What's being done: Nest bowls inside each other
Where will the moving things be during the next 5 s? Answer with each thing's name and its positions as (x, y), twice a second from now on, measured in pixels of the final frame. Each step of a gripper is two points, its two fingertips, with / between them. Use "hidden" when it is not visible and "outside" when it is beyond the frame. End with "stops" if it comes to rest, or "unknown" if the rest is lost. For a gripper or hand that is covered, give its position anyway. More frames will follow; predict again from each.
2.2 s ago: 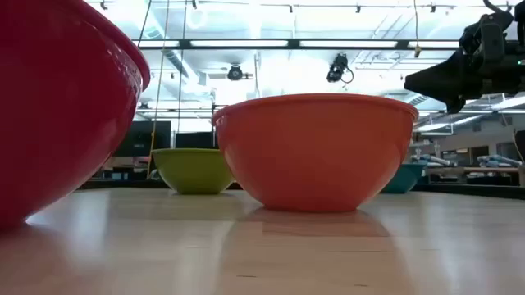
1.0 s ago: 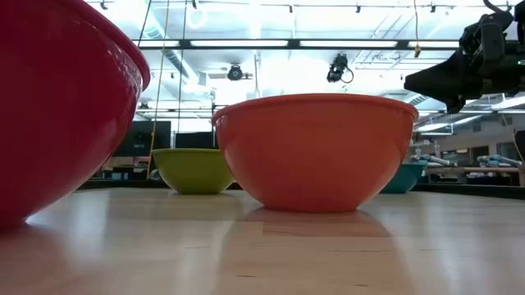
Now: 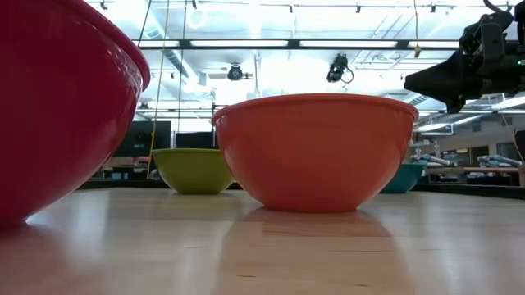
orange bowl: (315, 152) (315, 152) (315, 152) (315, 152) (315, 152) (315, 152) (315, 152) (314, 151) (339, 149) stops
robot's left gripper: (141, 62)/(132, 52) (141, 78)/(132, 67) (147, 82)/(145, 73) (148, 98)/(146, 89) (122, 73)/(109, 58) (109, 117)/(93, 103) (153, 93)/(148, 85) (159, 91)/(156, 87) (173, 76)/(171, 75) (174, 75)/(173, 73) (179, 72)/(179, 70)
robot's right gripper: (405, 82)/(404, 87) (409, 56)/(410, 64) (360, 59)/(361, 68) (298, 81)/(303, 90) (291, 79)/(295, 88) (270, 75)/(273, 86) (213, 110)/(217, 116) (216, 125)/(218, 131) (236, 143)/(239, 146) (183, 83)/(189, 99) (129, 76)/(145, 107)

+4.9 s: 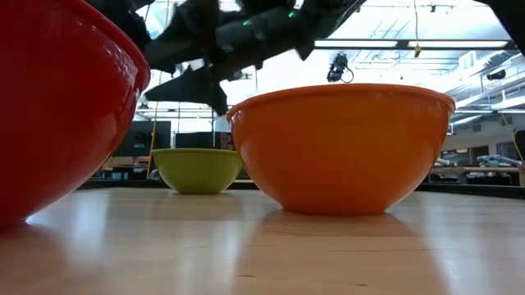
red bowl: (56, 107) (73, 106) (108, 104) (166, 116) (226, 131) (284, 144) (305, 148) stops
orange bowl: (340, 149) (340, 149) (340, 149) (380, 152) (425, 156) (468, 159) (479, 160) (481, 159) (482, 157) (478, 151) (408, 80)
robot's left gripper: (178, 72)/(177, 70) (184, 77)/(186, 76) (184, 78)/(186, 77) (183, 80)/(185, 79) (181, 83)/(183, 81) (176, 89)/(179, 87) (177, 88)/(180, 87) (177, 88)/(180, 87) (185, 71)/(187, 68) (181, 75)/(183, 73) (181, 75)/(183, 74)
robot's right gripper: (135, 67)/(149, 95) (112, 98)/(131, 125) (134, 122)/(137, 126) (196, 121)/(196, 122) (264, 126)/(264, 126) (308, 149)/(308, 149) (335, 112)/(338, 114) (444, 85)/(440, 94) (487, 128)/(476, 133) (500, 137)/(498, 136) (409, 63)/(409, 63)

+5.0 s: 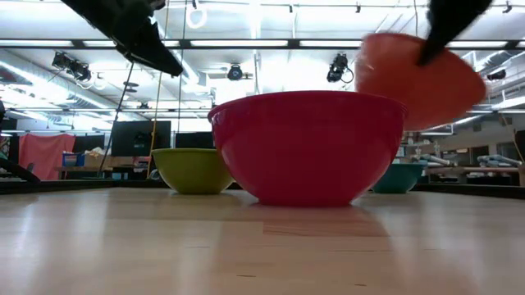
red bowl: (308, 148) (311, 150) (317, 152) stops
orange bowl: (418, 84) (336, 95) (308, 138) hidden hidden hidden hidden hidden hidden hidden hidden
lime green bowl: (197, 170) (197, 170) (197, 170) (197, 170) (195, 170) (184, 168) (221, 114) (237, 78) (240, 77) (237, 89) (240, 91)
robot's left gripper: (181, 75)/(183, 74) (179, 70)/(184, 71) (178, 74)/(184, 73) (192, 112)/(194, 115) (192, 156)/(189, 165) (190, 170)/(189, 174) (218, 131)/(218, 131) (229, 105)/(228, 106) (228, 109)/(227, 110) (229, 112)/(229, 113) (230, 119)/(230, 120)
robot's right gripper: (417, 66)/(417, 66) (314, 65)/(314, 66) (338, 108)/(331, 108) (354, 45)/(354, 51) (377, 50)/(378, 55) (377, 51)/(377, 55) (299, 39)/(307, 50) (272, 51)/(280, 65) (275, 44)/(284, 58) (272, 47)/(282, 58) (265, 80)/(275, 86)

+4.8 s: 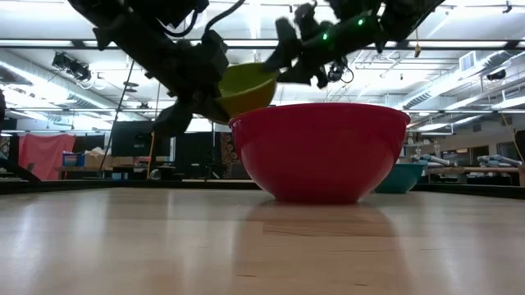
lime green bowl: (237, 93) (245, 88) (299, 88) (295, 54) (292, 27) (300, 20) (316, 29) (302, 40) (308, 50) (316, 59) (321, 98)
robot's left gripper: (231, 118)/(230, 119) (240, 108)/(239, 111) (243, 71)/(248, 87) (234, 51)/(245, 62) (240, 9)/outside (240, 17)/(243, 15) (241, 9)/(245, 10) (239, 28)/(234, 50) (254, 19)/(248, 41) (276, 42)/(272, 53) (274, 104)/(269, 111)
robot's right gripper: (262, 70)/(274, 79) (276, 78)/(277, 78) (318, 56)/(318, 55) (318, 21)/(318, 21) outside outside outside (319, 23)/(319, 24) (308, 54)/(309, 55) (324, 63)/(324, 64) (331, 129)/(332, 130)

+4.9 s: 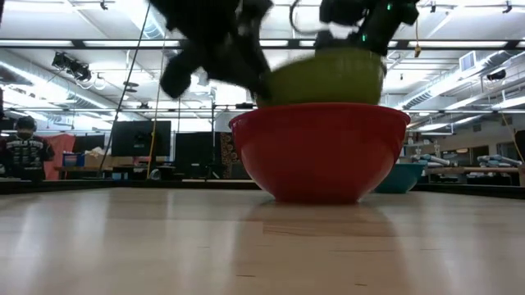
lime green bowl: (321, 89) (320, 134) hidden hidden hidden hidden hidden hidden hidden hidden hidden
teal bowl: (393, 178) (393, 178) (393, 178) (393, 178) (394, 176) (396, 177) (396, 178) (405, 175) (401, 143) (374, 102) hidden
robot's left gripper: (275, 86)/(270, 94) (277, 96)/(272, 106) (271, 99)/(266, 110) (247, 31)/(249, 29) (237, 84)/(239, 83) (234, 96)/(237, 95) (241, 84)/(244, 84) (239, 88)/(243, 88) (247, 69)/(251, 69) (246, 71)/(250, 71) (243, 77)/(247, 78)
robot's right gripper: (325, 115)/(327, 116) (332, 137)/(336, 137) (338, 131)/(342, 132) (377, 112)/(381, 114) (382, 153)/(387, 152) (387, 174)/(392, 172) (378, 156)/(383, 156) (382, 179)/(385, 178) (398, 148)/(398, 148) (341, 91)/(341, 91) (346, 120)/(342, 121)

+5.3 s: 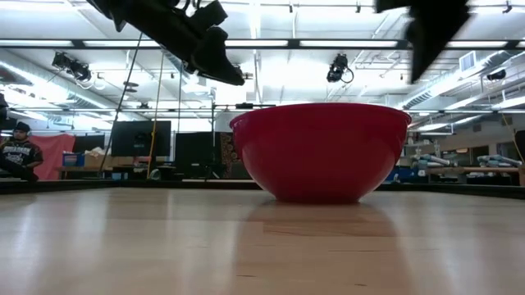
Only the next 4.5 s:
robot's left gripper: (240, 83)/(244, 84) (236, 89)/(240, 89) (236, 90)/(240, 91) (236, 90)/(240, 91) (235, 90)/(240, 91) (235, 90)/(240, 91) (216, 84)/(219, 83) (164, 30)/(162, 24) (140, 47)/(138, 42) (140, 65)/(139, 60)
robot's right gripper: (411, 81)/(407, 85) outside outside (389, 35)/(388, 35) (336, 121)/(336, 121) (333, 126)/(337, 130) (354, 73)/(357, 79) outside/(388, 7) (403, 30)/(397, 41) (410, 45)/(403, 56)

